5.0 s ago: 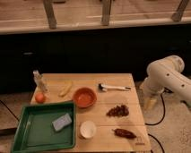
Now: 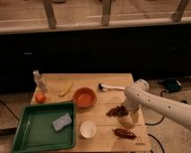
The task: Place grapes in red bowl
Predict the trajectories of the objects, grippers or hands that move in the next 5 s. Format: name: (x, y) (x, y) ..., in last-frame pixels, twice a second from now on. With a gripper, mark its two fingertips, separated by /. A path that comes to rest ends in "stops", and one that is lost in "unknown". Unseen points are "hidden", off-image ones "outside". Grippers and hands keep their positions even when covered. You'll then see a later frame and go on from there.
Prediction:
bunch of dark red grapes: (119, 111) (117, 110) (115, 108) (113, 107) (111, 105) (109, 104) (107, 102) (105, 101) (103, 99) (101, 98) (99, 96)
robot's right gripper: (134, 123)/(122, 107) (132, 122)/(121, 108) (131, 122)/(120, 108) (130, 121)/(121, 110) (128, 119)/(122, 113) (126, 114)/(125, 112) (126, 110)/(124, 108) (120, 105)/(118, 103) (116, 101)/(114, 100) (111, 98)/(109, 97) (103, 96)/(102, 94)

